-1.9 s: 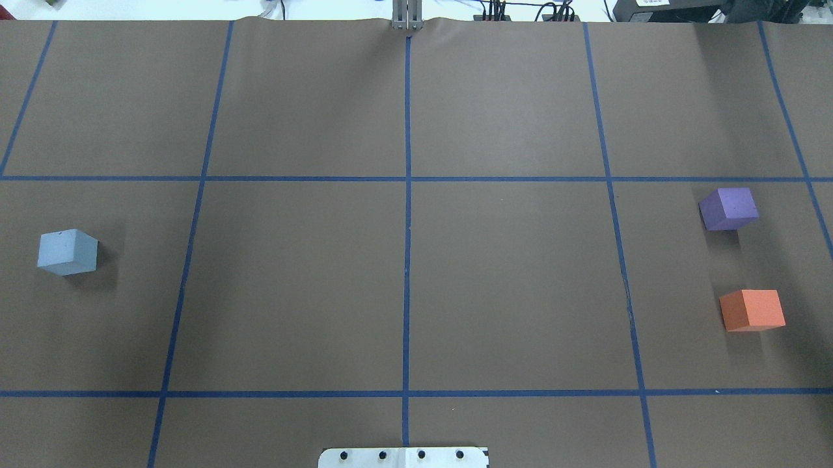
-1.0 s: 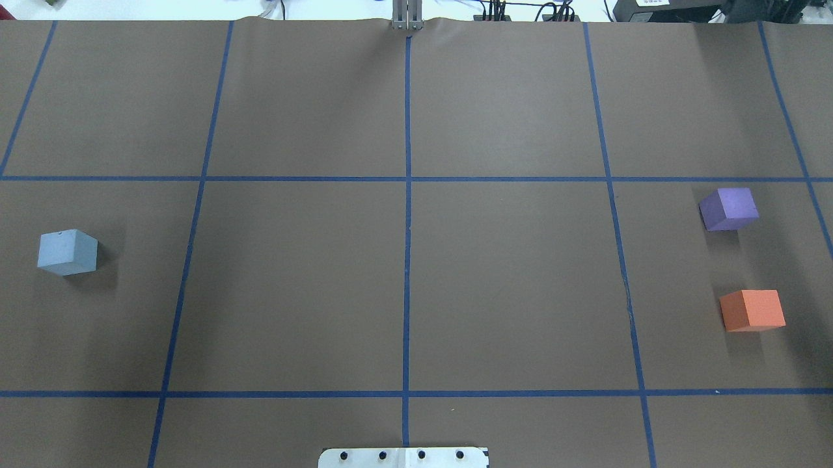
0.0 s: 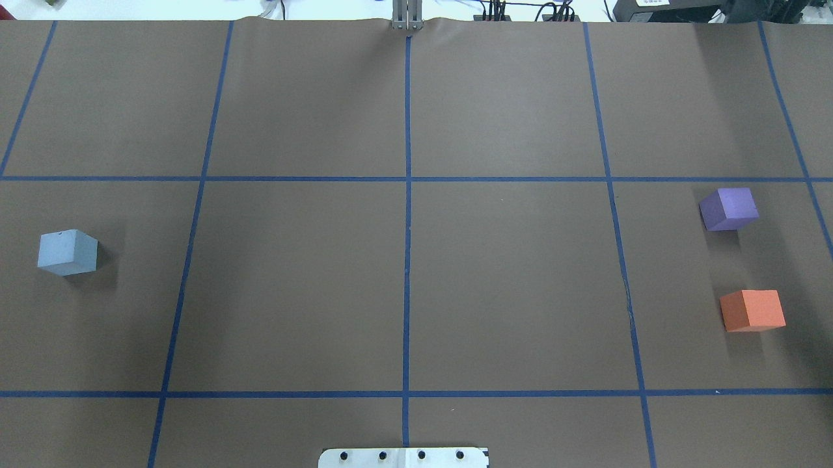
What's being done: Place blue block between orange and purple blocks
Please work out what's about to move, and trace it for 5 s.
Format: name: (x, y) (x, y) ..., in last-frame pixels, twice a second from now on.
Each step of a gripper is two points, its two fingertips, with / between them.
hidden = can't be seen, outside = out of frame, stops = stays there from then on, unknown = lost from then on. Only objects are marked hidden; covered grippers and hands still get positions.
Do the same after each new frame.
light blue block: (68, 252) (68, 252) (68, 252) (72, 250) (89, 243) (178, 229) (362, 228) (486, 241) (531, 261) stops
robot's left gripper: outside outside/(20, 228) (17, 247)/(68, 242) (32, 256)/(83, 253) (59, 252)/(91, 249) (160, 225)/(189, 218) (354, 233)/(385, 225) (479, 238)/(510, 233) (515, 264)/(547, 261) (514, 247)/(566, 241) (412, 202)/(466, 190)
robot's right gripper: outside outside outside outside outside outside outside (831, 207)/outside (815, 206)/outside (738, 197)/(778, 194) (628, 198)/(672, 204)

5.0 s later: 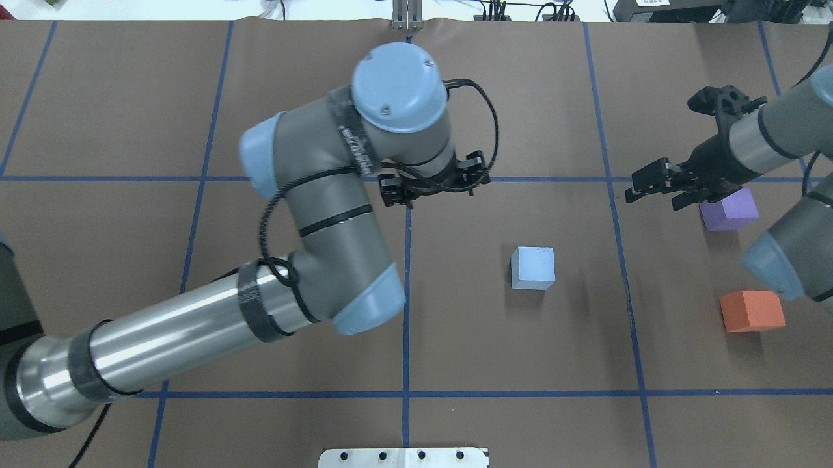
light blue block: (532, 268) (532, 268) (532, 268) (532, 268) (535, 266) (558, 250) (643, 256) (728, 263) (750, 264) stops
robot's left gripper: (414, 202)/(469, 191) (324, 191)/(377, 180) stops
robot's right gripper: (630, 198)/(673, 204) (536, 233)/(581, 239) (514, 262)/(560, 266) (516, 266)/(561, 269) (510, 266)/(552, 268) (539, 245)/(569, 248) (666, 245)/(697, 247) (723, 258)/(755, 259) stops

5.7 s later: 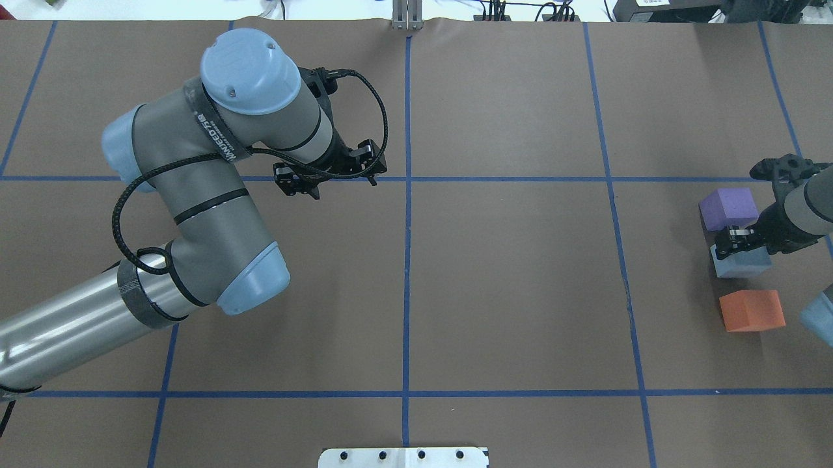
robot's left gripper: (320, 193)/(372, 180) (320, 192)/(372, 180) (320, 193)/(373, 181) (321, 193)/(373, 180) (261, 210)/(314, 199) (107, 220)/(164, 223) outside outside outside stops
robot's right gripper: (722, 253)/(753, 254) (719, 252)/(751, 252) (712, 248)/(760, 249) (732, 242)/(780, 243) (797, 206)/outside outside outside outside outside outside outside

